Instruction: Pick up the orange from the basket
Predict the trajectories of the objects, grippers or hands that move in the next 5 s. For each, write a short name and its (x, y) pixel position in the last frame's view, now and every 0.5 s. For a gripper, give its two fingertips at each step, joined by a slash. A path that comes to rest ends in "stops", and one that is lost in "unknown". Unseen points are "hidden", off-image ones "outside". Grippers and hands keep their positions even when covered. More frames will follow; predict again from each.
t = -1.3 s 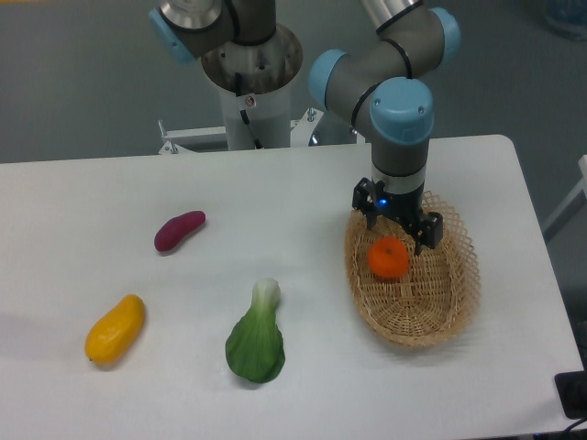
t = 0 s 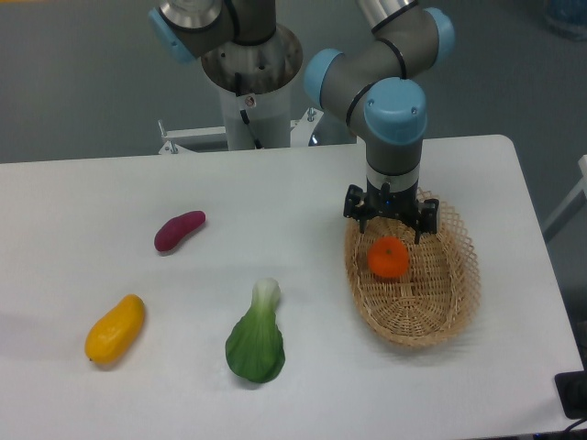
orange: (388, 258) (388, 258) (388, 258) (388, 258) (388, 258) (388, 258) (389, 258) (391, 258) (392, 258) (408, 248) (407, 241)
gripper: (417, 240)/(367, 229) (404, 237)/(355, 237) (415, 249)/(366, 247) (415, 255)/(367, 253) (411, 257)/(364, 255) (412, 259)/(365, 257) (412, 260)/(368, 258) (411, 261)/(368, 259) (411, 261)/(372, 259) (425, 255)/(386, 252) (444, 246)/(400, 239)

